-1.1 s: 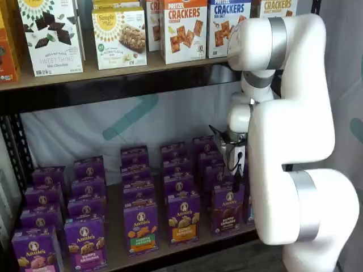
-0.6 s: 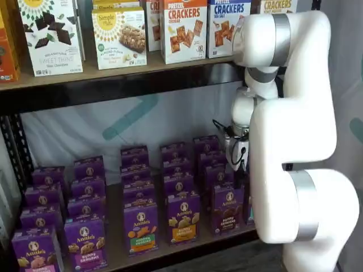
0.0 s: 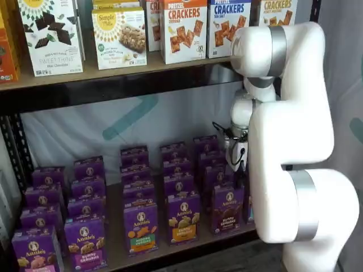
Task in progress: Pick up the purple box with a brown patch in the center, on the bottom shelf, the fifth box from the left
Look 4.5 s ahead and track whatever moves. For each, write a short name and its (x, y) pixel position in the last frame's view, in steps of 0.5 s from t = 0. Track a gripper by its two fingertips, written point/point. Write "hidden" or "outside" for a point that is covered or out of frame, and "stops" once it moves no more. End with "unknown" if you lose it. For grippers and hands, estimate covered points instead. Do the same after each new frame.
robot gripper: (239, 190)/(233, 181) (238, 193)/(232, 184) (237, 196)/(232, 187) (236, 199)/(231, 190) (235, 201)/(230, 192) (234, 203)/(230, 194) (233, 202)/(230, 196) (233, 202)/(230, 197) (233, 203)/(231, 197) (236, 201)/(233, 196)

